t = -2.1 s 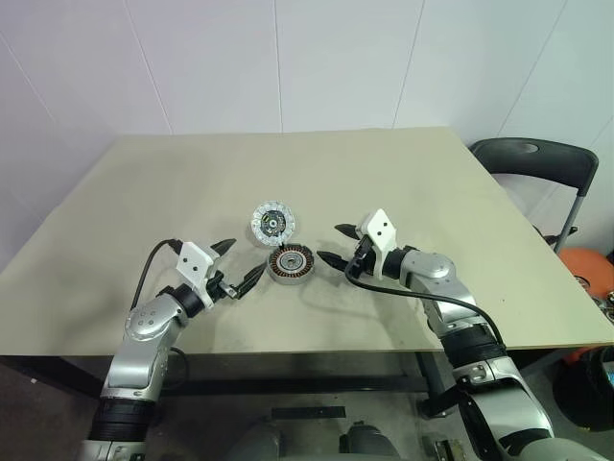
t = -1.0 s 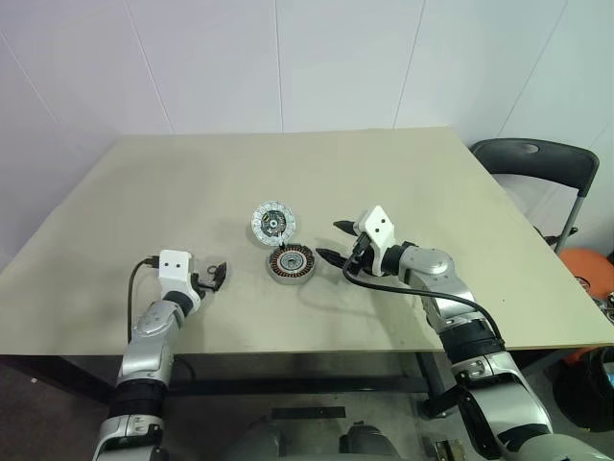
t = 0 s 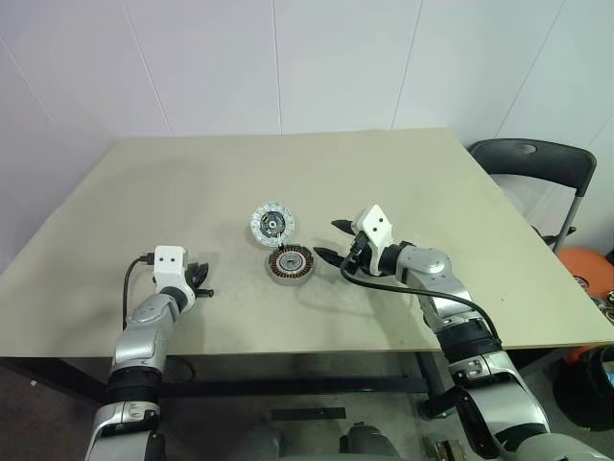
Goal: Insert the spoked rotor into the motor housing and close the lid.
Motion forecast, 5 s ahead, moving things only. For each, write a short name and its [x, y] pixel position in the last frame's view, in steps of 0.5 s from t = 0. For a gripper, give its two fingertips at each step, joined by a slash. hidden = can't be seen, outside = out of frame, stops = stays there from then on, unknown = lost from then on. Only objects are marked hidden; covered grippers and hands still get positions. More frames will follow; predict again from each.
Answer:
small metal bearing: [202, 268] [228, 258] [277, 242] [290, 246] [293, 249] [298, 253] [298, 258] [295, 260] stops
left gripper: [197, 263]/[207, 264] [223, 255]/[232, 256] [272, 239]/[281, 244] [286, 241]/[292, 247] [290, 246]/[295, 250] [296, 250]/[300, 254] [297, 254]/[301, 258] [292, 248]/[299, 256] [279, 234]/[295, 249] [267, 226]/[270, 230] [286, 247]/[289, 250]
right gripper: [331, 222]/[313, 248] [328, 222]/[310, 249] [324, 228]/[307, 255] [318, 239]/[306, 268] [318, 238]/[304, 268] [319, 238]/[305, 268] [320, 238]/[307, 268] [321, 238]/[307, 267] [321, 237]/[306, 266] stops

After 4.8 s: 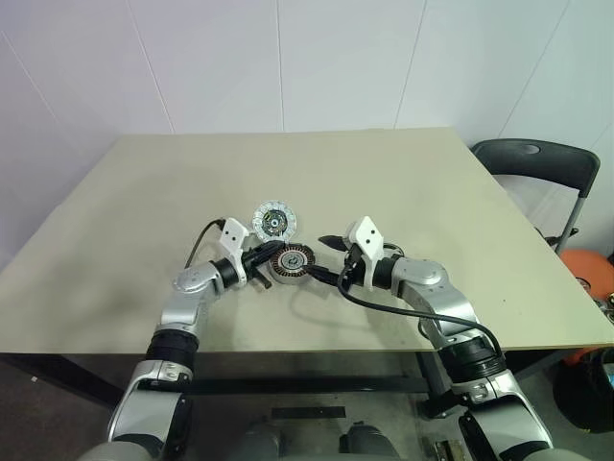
left gripper: [283, 242]/[286, 245] [292, 255]/[294, 258] [297, 259]/[299, 262] [279, 248]/[281, 251] [263, 244]/[265, 247] [251, 243]/[253, 246] [239, 242]/[241, 245] [238, 243]/[239, 246] [239, 244]/[240, 247] stops
right gripper: [318, 239]/[302, 267] [317, 238]/[301, 266] [316, 238]/[299, 266] [310, 237]/[292, 263] [301, 236]/[284, 258] [294, 246]/[285, 260] [288, 256]/[285, 262] [288, 258]/[286, 262] [289, 259]/[287, 263] [294, 251]/[292, 255] [304, 230]/[304, 234]

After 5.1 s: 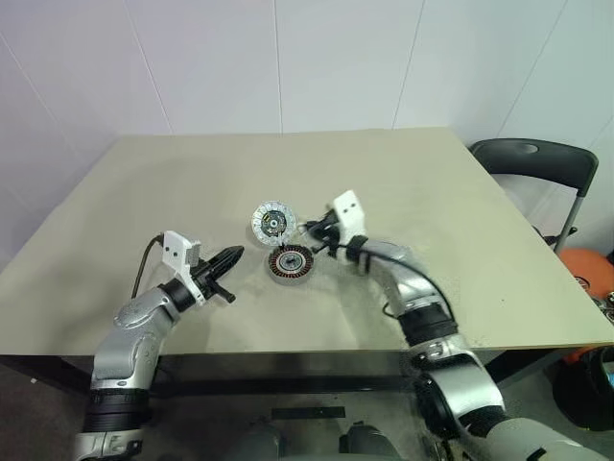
left gripper: [243, 246]/[245, 249] [248, 257]/[250, 260] [248, 256]/[249, 259] [248, 254]/[249, 257] [248, 253]/[249, 255] [248, 253]/[250, 256] [249, 254]/[251, 257] [250, 256]/[252, 259] stops
right gripper: [306, 226]/[306, 230] [312, 230]/[312, 233] [284, 255]/[283, 259] [287, 258]/[285, 261] [289, 260]/[287, 263] [291, 260]/[289, 263] [291, 255]/[290, 258] [293, 242]/[292, 245] [294, 228]/[294, 231] [329, 231]/[332, 237] [357, 242]/[366, 251]

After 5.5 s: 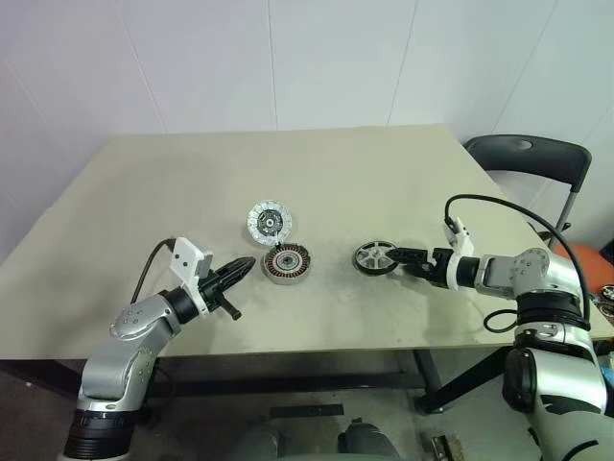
spoked rotor: [376, 257] [366, 254] [333, 246] [282, 240] [278, 252] [278, 256] stops
left gripper: [254, 257]/[256, 260] [255, 251]/[257, 255] [249, 256]/[251, 260] [241, 260]/[243, 264] [241, 261]/[243, 264] [240, 263]/[242, 266] [238, 268]/[240, 271] [236, 270]/[237, 273] [238, 267]/[240, 270] [243, 263]/[245, 266] [245, 259]/[247, 262]
right gripper: [385, 253]/[399, 266] [361, 263]/[363, 268] [325, 256]/[325, 261] [273, 250]/[271, 256] [272, 259]/[270, 264] [272, 263]/[271, 268] [271, 261]/[271, 269] [267, 251]/[268, 268] [267, 251]/[269, 266] [272, 255]/[273, 263] [273, 260]/[273, 264]

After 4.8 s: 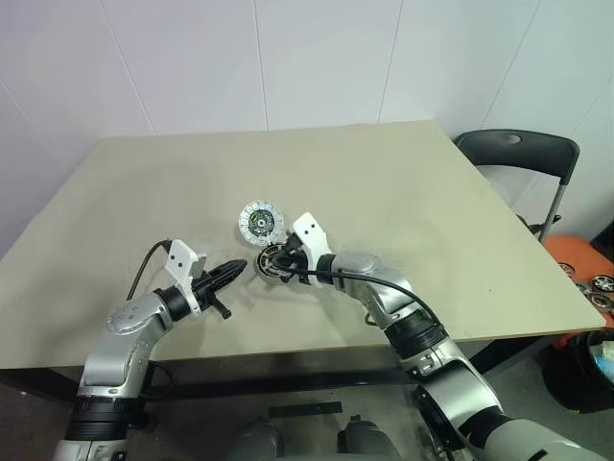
spoked rotor: [278, 260] [278, 260] [278, 260] [278, 260] [278, 260] [278, 260] [278, 256] [278, 255] [272, 268] [269, 261] [265, 263]
round motor housing with copper coils: [278, 264] [278, 264] [278, 264] [278, 264] [278, 264] [278, 264] [278, 262] [276, 261] [271, 275] [266, 269] [263, 270]
round silver lid with circuit board: [261, 223] [261, 223] [261, 223] [261, 223] [261, 223] [261, 224] [264, 224] [264, 226] [258, 239] stops
left gripper: [246, 260]/[248, 263] [244, 258]/[246, 262] [243, 257]/[245, 261] [240, 263]/[242, 266] [236, 264]/[238, 267] [237, 258]/[239, 262] [241, 252]/[243, 255] [239, 256]/[241, 259] [236, 260]/[238, 264] [233, 261]/[235, 265] [231, 263]/[233, 266]
right gripper: [274, 257]/[274, 261] [275, 256]/[275, 260] [280, 255]/[279, 259] [289, 252]/[278, 273] [291, 249]/[281, 282] [291, 247]/[286, 285] [293, 247]/[287, 281] [293, 247]/[287, 278] [288, 257]/[283, 289] [286, 255]/[277, 284] [282, 257]/[273, 285]

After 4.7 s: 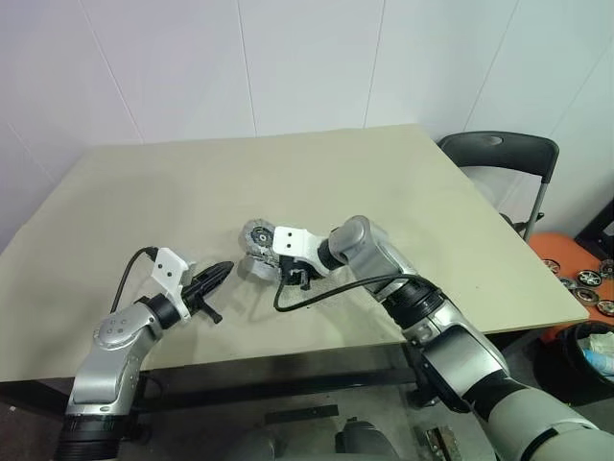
spoked rotor: [268, 258] [264, 267] [260, 275] [261, 276] [259, 271] [267, 264] [266, 273] [255, 272] [255, 261] stops
round motor housing with copper coils: [265, 266] [262, 273] [260, 279] [261, 279] [259, 275] [266, 268] [266, 277] [255, 276] [255, 265] stops
round silver lid with circuit board: [261, 238] [257, 237] [254, 236] [256, 235] [263, 231] [298, 234] [298, 238] [290, 238] stops
left gripper: [232, 261]/[234, 265] [231, 263]/[233, 267] [230, 266]/[231, 269] [224, 276]/[226, 279] [224, 275]/[226, 279] [229, 269]/[231, 273] [233, 264]/[235, 268] [231, 269]/[233, 273] [232, 267]/[234, 271] [236, 258]/[238, 262] [235, 253]/[237, 256]
right gripper: [285, 255]/[274, 282] [280, 258]/[272, 287] [275, 262]/[270, 291] [276, 262]/[278, 292] [275, 261]/[279, 289] [275, 258]/[281, 286] [269, 261]/[275, 291] [253, 264]/[261, 290] [258, 249]/[261, 267] [249, 192]/[240, 211] [338, 152]/[327, 171]

